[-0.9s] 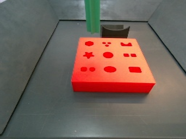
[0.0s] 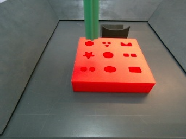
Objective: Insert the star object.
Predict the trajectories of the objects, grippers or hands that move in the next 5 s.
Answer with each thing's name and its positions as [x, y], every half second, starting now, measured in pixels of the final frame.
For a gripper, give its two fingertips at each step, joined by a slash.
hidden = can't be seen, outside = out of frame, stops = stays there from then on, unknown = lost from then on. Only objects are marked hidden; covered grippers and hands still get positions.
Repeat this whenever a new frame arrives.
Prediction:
green star peg: [91, 11] [90, 16] [90, 29] [92, 30] [93, 30] [90, 31] [89, 32] [89, 33] [89, 34] [88, 39] [88, 44]
gripper: outside outside/[83, 3] [94, 17]/[83, 19] [99, 17]/[87, 20] [99, 18]/[87, 20] [96, 19]/[83, 20] [95, 20]/[82, 22] [94, 21]/[82, 23] [96, 23]/[83, 24] [94, 26]/[82, 27] [93, 35]/[81, 36]

